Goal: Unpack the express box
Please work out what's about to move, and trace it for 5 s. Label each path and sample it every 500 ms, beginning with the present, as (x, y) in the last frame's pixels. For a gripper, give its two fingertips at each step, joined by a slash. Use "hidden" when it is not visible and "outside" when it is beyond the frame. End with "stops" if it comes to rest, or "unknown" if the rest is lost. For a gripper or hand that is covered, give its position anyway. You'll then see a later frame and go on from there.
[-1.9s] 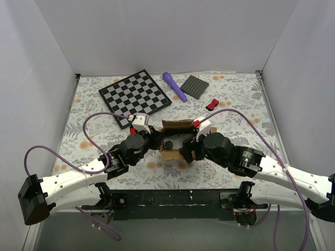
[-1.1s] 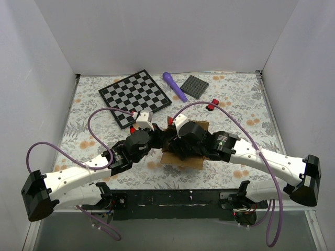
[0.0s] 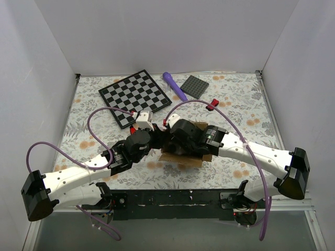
brown cardboard box: (185, 144) (188, 148) (190, 152) (192, 153) (194, 154) (195, 153) (196, 151) (196, 151) (195, 152) (194, 152) (193, 153)
robot's left gripper: (166, 133)/(168, 133) (165, 136)/(168, 136) (169, 141)/(174, 142) (173, 147)/(175, 148) (173, 145)/(176, 146) (178, 142)/(181, 142) (177, 140)/(180, 141) (176, 141)/(179, 141) (174, 142)/(177, 142) (172, 143)/(175, 143) (170, 143)/(173, 144)
robot's right gripper: (186, 143)/(186, 143) (194, 141)/(194, 141) (195, 149)/(195, 149) (195, 152)/(195, 152) (186, 156)/(191, 150) (179, 155)/(183, 149) (182, 149)/(182, 149) (189, 144)/(189, 144) (180, 157)/(187, 144) (181, 158)/(185, 149) (183, 153)/(187, 147)

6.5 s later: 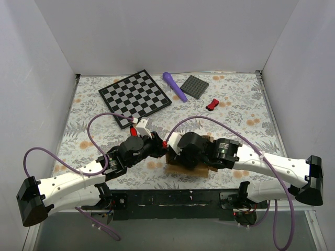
robot's left gripper: (169, 144)/(172, 144) (168, 143)/(171, 144) (166, 142)/(169, 143) (168, 143)/(171, 144) (170, 144)/(173, 145) (168, 144)/(171, 144) (168, 145)/(171, 146) (167, 146)/(170, 147) (166, 148)/(168, 149) (169, 146)/(172, 146) (177, 144)/(180, 145)
robot's right gripper: (181, 161)/(184, 153) (180, 160)/(184, 151) (186, 155)/(186, 155) (181, 158)/(185, 149) (178, 160)/(182, 150) (176, 151)/(176, 151) (182, 151)/(182, 151) (183, 158)/(184, 153) (184, 163)/(186, 157) (181, 161)/(183, 154) (179, 148)/(182, 142)

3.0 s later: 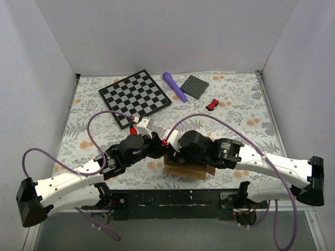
brown cardboard box: (188, 157) (190, 157) (191, 157) (193, 156) (195, 156) (196, 156) (198, 156) (199, 156) (196, 155) (194, 154) (191, 153)
robot's left gripper: (168, 145)/(171, 146) (167, 146)/(170, 147) (166, 148)/(168, 149) (169, 146)/(172, 146) (177, 144)/(180, 145) (175, 141)/(185, 141) (177, 143)/(185, 143) (176, 149)/(185, 150) (178, 154)/(182, 155) (173, 150)/(175, 150) (160, 128)/(162, 128)
robot's right gripper: (182, 151)/(182, 151) (183, 158)/(184, 153) (184, 163)/(186, 157) (181, 160)/(183, 154) (179, 148)/(182, 142) (184, 147)/(187, 142) (186, 147)/(189, 142) (187, 148)/(191, 142) (188, 148)/(192, 142) (188, 149)/(191, 142) (178, 142)/(182, 135)

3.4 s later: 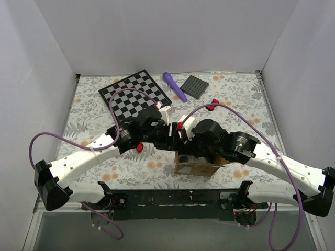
brown cardboard box: (199, 156) (197, 155) (194, 154) (192, 153) (189, 152) (187, 151) (185, 150) (182, 149) (180, 148) (177, 147) (175, 146)
robot's left gripper: (176, 148)/(185, 149) (177, 154)/(184, 155) (175, 151)/(177, 151) (162, 130)/(164, 131) (151, 127)/(153, 128) (152, 128)/(154, 129) (150, 133)/(152, 133) (150, 133)/(152, 134) (150, 133)/(152, 134) (150, 134)/(152, 134) (153, 134)/(154, 135)
robot's right gripper: (187, 148)/(191, 142) (188, 148)/(192, 142) (188, 149)/(192, 143) (181, 143)/(184, 136) (176, 143)/(180, 136) (170, 155)/(173, 146) (164, 145)/(167, 136) (162, 151)/(164, 139) (160, 149)/(162, 138) (159, 141)/(159, 141) (161, 142)/(161, 142)

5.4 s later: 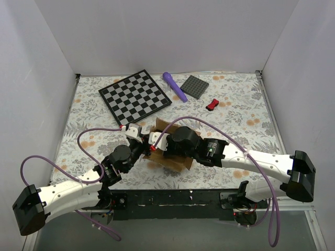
brown cardboard box: (173, 145) (173, 143) (174, 141) (175, 139) (175, 137) (176, 135) (177, 133) (178, 131) (178, 129) (179, 127) (180, 125)
robot's left gripper: (153, 134)/(155, 135) (156, 134)/(158, 135) (157, 135)/(159, 135) (153, 133)/(155, 134) (151, 134)/(153, 134) (149, 135)/(151, 135) (148, 134)/(149, 135) (151, 134)/(153, 134) (157, 134)/(159, 135) (158, 134)/(159, 134) (158, 124)/(160, 125)
robot's right gripper: (164, 140)/(164, 140) (163, 150)/(164, 143) (161, 151)/(162, 141) (163, 154)/(164, 144) (160, 154)/(161, 144) (157, 151)/(158, 146) (157, 151)/(157, 151) (162, 150)/(162, 150) (170, 148)/(170, 148) (172, 145)/(173, 142) (185, 123)/(196, 112)

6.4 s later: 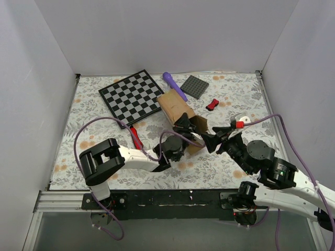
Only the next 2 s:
robot's left gripper: (186, 113)/(187, 114) (197, 120)/(198, 121) (185, 113)/(187, 114) (186, 114)/(188, 115) (179, 113)/(197, 121)
robot's right gripper: (201, 133)/(212, 127) (220, 125)/(228, 125) (211, 142)/(222, 143) (202, 143)/(214, 143) (201, 143)/(213, 143)

